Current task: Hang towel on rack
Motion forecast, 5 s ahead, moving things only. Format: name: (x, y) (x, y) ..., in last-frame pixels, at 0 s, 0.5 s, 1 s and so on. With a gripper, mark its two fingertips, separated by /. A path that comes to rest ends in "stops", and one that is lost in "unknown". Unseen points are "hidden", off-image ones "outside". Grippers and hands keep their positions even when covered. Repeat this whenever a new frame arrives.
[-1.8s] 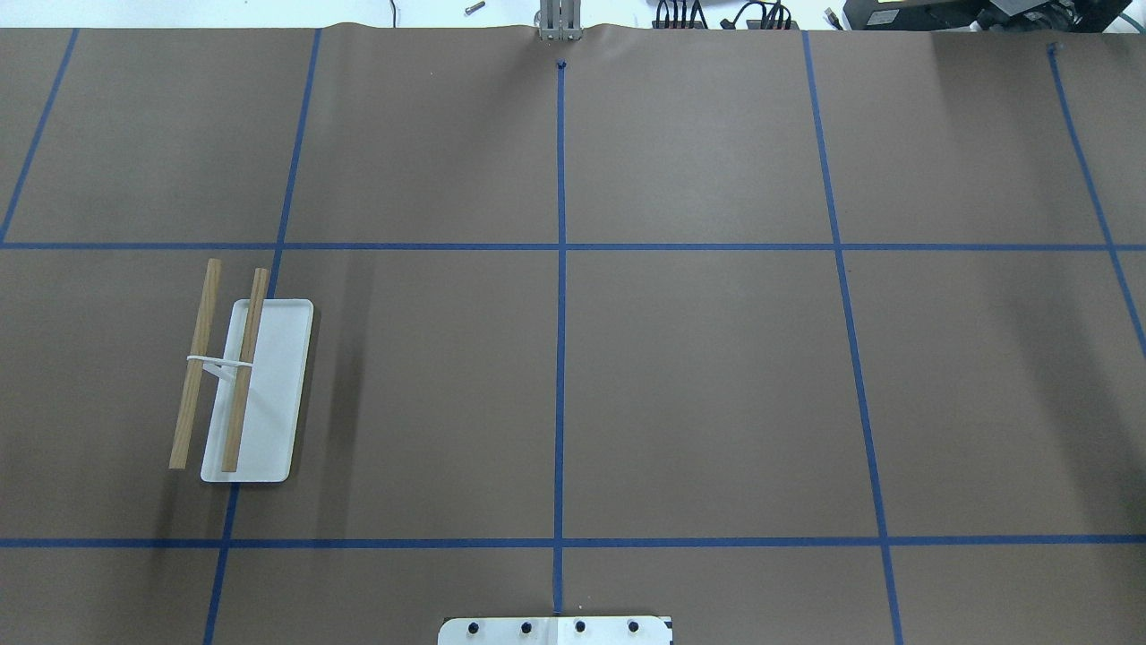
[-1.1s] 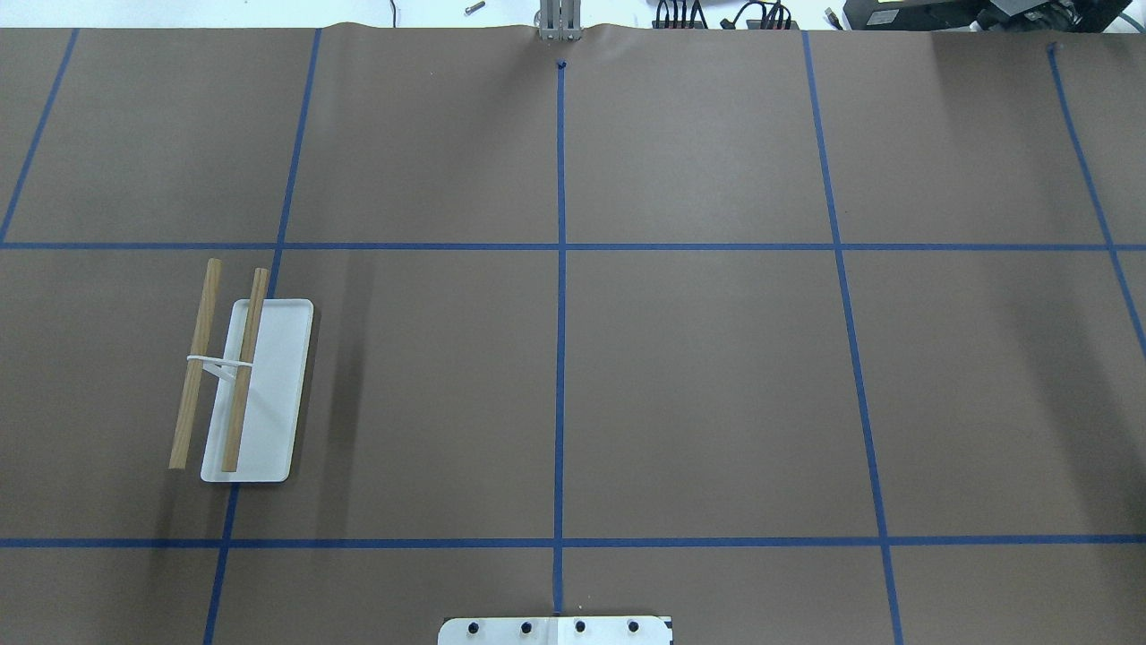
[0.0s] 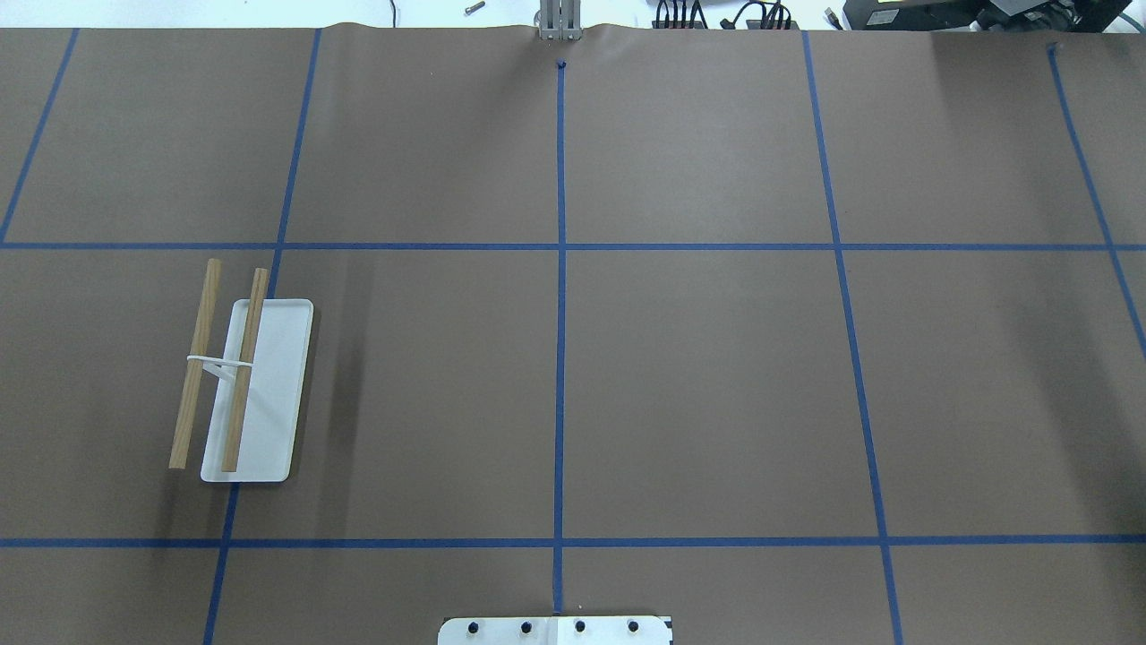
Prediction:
blue and grey towel: hidden hidden hidden hidden hidden hidden hidden hidden hidden (1130, 228) (1034, 211)
robot's right gripper: outside outside outside outside outside outside outside outside outside outside (1144, 51)/outside

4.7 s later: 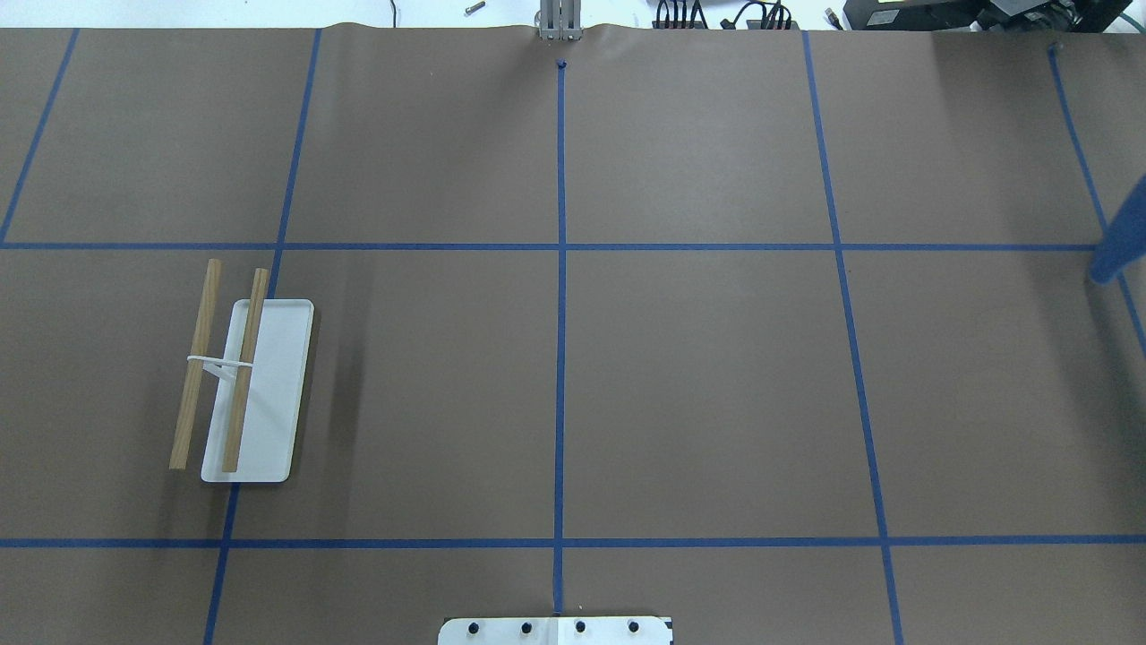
blue and grey towel: (1130, 228) (990, 203) (851, 178) (742, 186) (671, 231) (599, 276) (559, 301) hidden hidden hidden hidden
robot's left gripper: outside outside outside/(9, 97) (146, 137)/(193, 98) (342, 174)/(390, 126) (391, 196)/(438, 142) (415, 213)/(462, 158) (433, 235)/(481, 181) (446, 262)/(496, 211) (455, 273)/(505, 224) (460, 272)/(506, 228)
robot's right gripper: outside (1086, 36)/(1086, 36) (892, 52)/(893, 52) (740, 88)/(740, 88) (659, 132)/(660, 132) (577, 223)/(578, 223) (512, 270)/(512, 269) (488, 266)/(489, 265) (484, 267)/(484, 266) stops

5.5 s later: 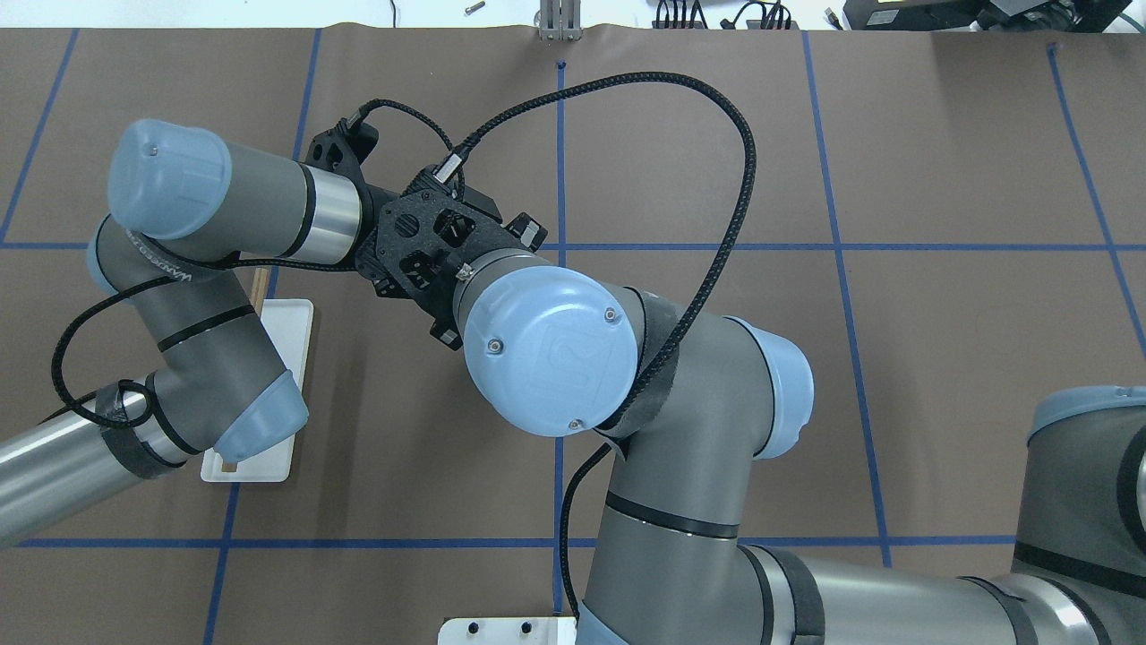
blue and grey towel: hidden hidden hidden hidden (514, 297) (489, 284) (408, 280) (310, 307) (236, 314) (220, 311) (223, 307)
robot's left gripper: (471, 276)/(510, 238) (479, 277)/(513, 246) (498, 264)/(499, 263) (497, 263)/(498, 262) (493, 262)/(494, 261) (474, 246)/(475, 245) (383, 243)/(385, 242) (277, 274)/(278, 273) (189, 282)/(191, 281) (146, 292)/(147, 291) (125, 290)/(150, 281)
robot's right gripper: (474, 270)/(475, 269) (469, 268)/(470, 267) (471, 270)/(472, 269) (459, 279)/(469, 268) (455, 324)/(518, 264) (549, 286)/(617, 225) (683, 176)/(751, 139) (826, 127)/(893, 103) (922, 130)/(989, 107) (967, 127)/(1034, 102) (994, 127)/(1061, 101)

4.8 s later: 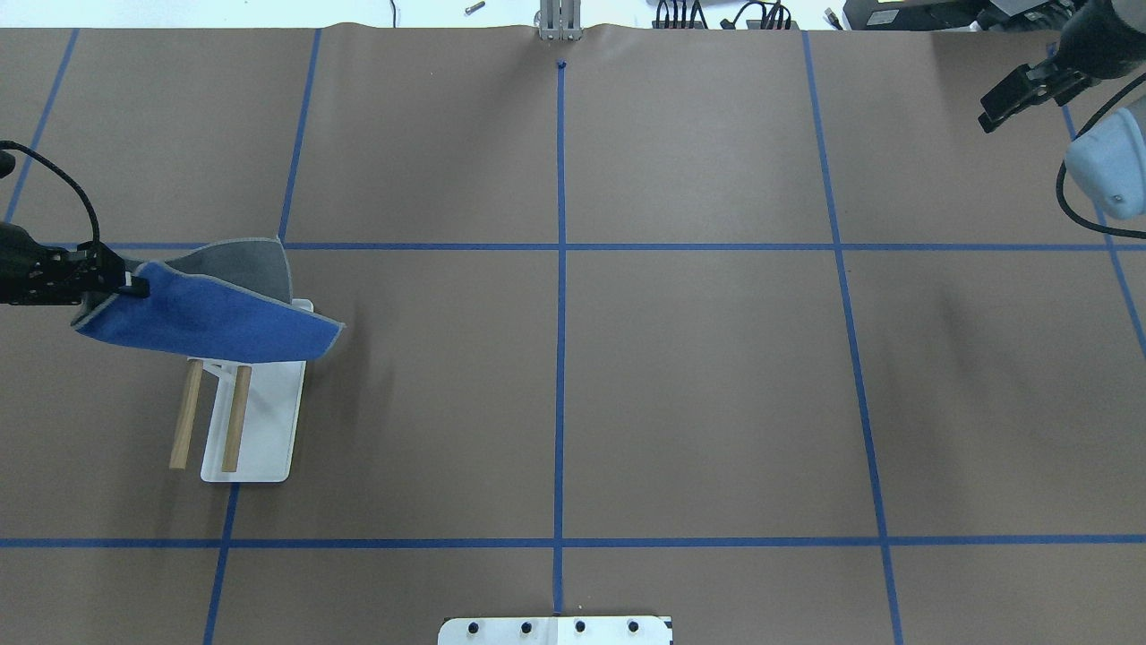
blue and grey towel: (215, 306) (235, 309) (249, 310) stops
robot's left gripper: (137, 292)/(145, 289) (84, 276)/(134, 259) outside/(37, 233) outside outside outside outside stops
robot's right gripper: (982, 127)/(1049, 102) (1016, 130)/(1083, 105) (1109, 144)/outside outside outside outside outside outside outside outside outside

